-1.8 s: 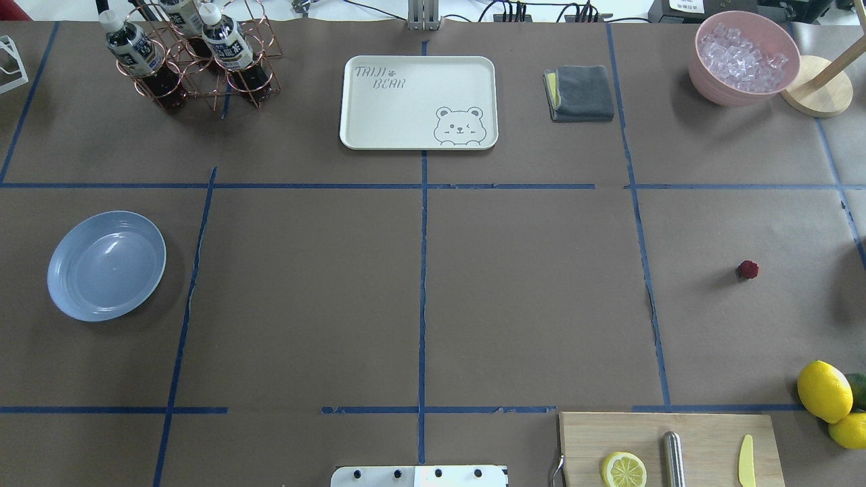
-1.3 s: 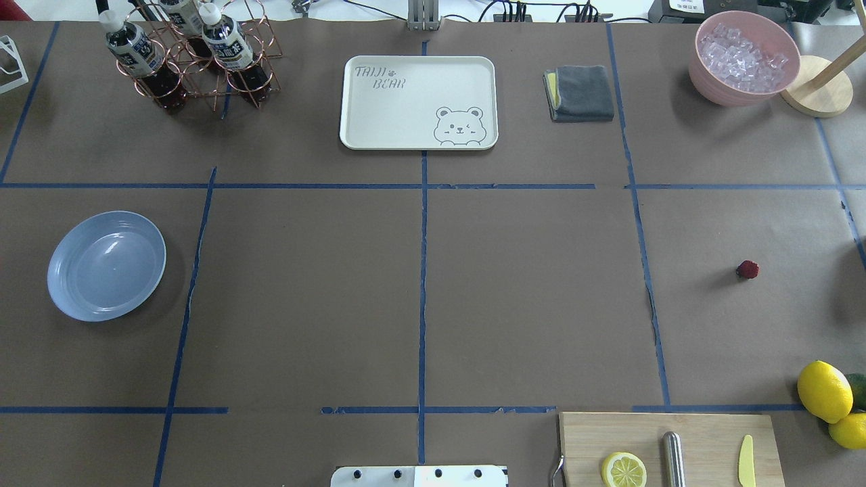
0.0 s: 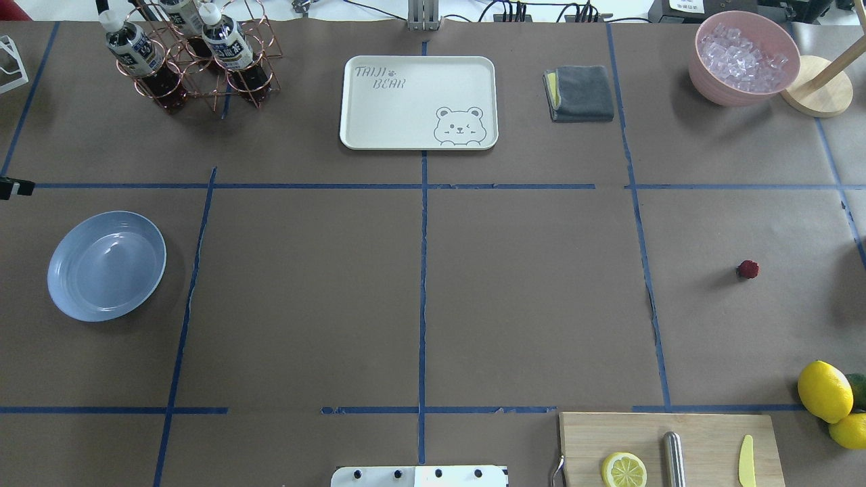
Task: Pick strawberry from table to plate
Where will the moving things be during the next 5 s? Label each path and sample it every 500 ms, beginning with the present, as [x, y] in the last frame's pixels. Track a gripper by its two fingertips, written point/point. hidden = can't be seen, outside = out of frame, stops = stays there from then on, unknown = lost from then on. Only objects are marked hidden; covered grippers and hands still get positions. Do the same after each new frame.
blue plate: [107, 265] [107, 265] [120, 265] [141, 264] [211, 267] [311, 272] [410, 276] [427, 279] stops
robot's left gripper: outside/[24, 186] [35, 223]/[60, 229] [55, 245]/[74, 250] [82, 246]/[83, 246] [176, 206]/[178, 206] [334, 227]/[336, 227] [374, 263]/[376, 263] [371, 267]/[373, 267] [359, 265]/[382, 267] [290, 208]/[335, 221] [74, 97]/[121, 125]
robot's right gripper: outside outside outside outside outside outside outside outside outside outside [860, 183]/outside

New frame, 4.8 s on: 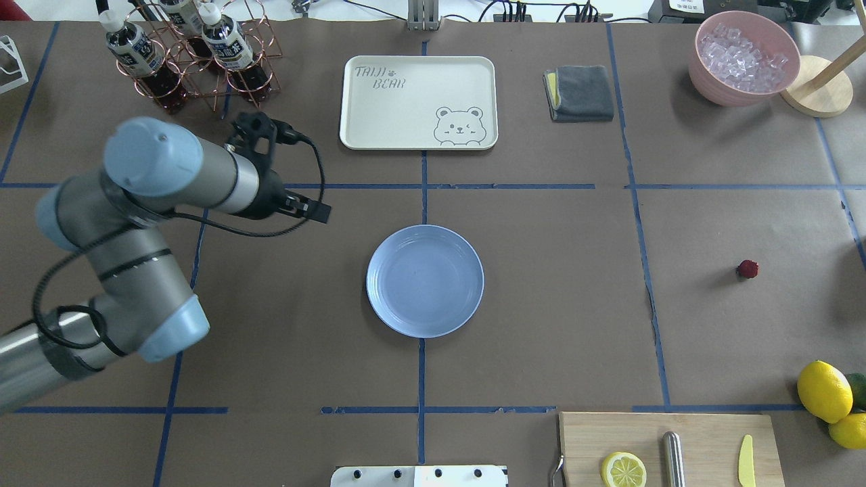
red strawberry: [747, 269] [747, 269] [747, 269] [747, 269] [747, 269] [747, 269] [745, 268] [708, 253] [610, 237] [520, 237] hidden
robot's left gripper: [188, 141]/[234, 165] outside outside outside stops
robot's right gripper: outside [851, 187]/outside [803, 205]/[847, 191] [760, 250]/[804, 237] [740, 265]/[782, 251] [727, 265]/[765, 252] [733, 269]/[748, 264] [683, 244]/[697, 240] [561, 228]/[577, 226] [444, 241]/[461, 240] [409, 263]/[426, 263]

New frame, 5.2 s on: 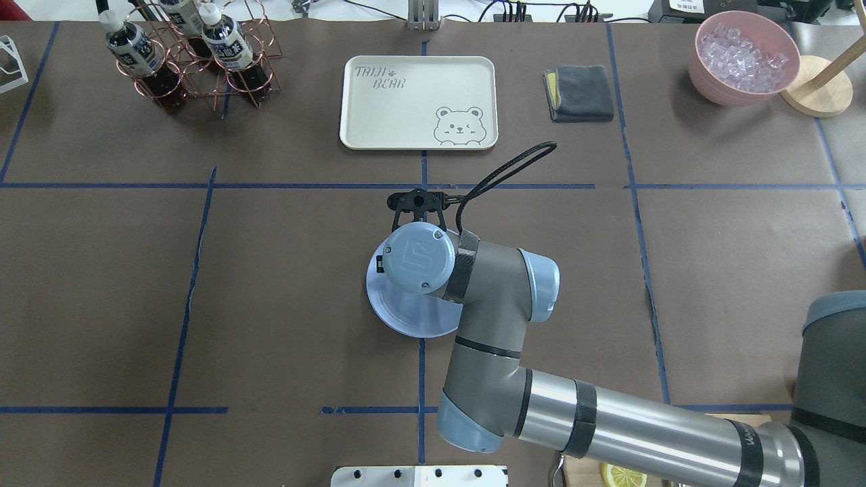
robot's right gripper: [409, 267]/[426, 266] [409, 268]/[426, 267] [414, 271]/[431, 270] [418, 276]/[435, 276] [408, 276]/[444, 275] [429, 215]/[484, 213] [611, 132]/[664, 116] outside outside outside outside

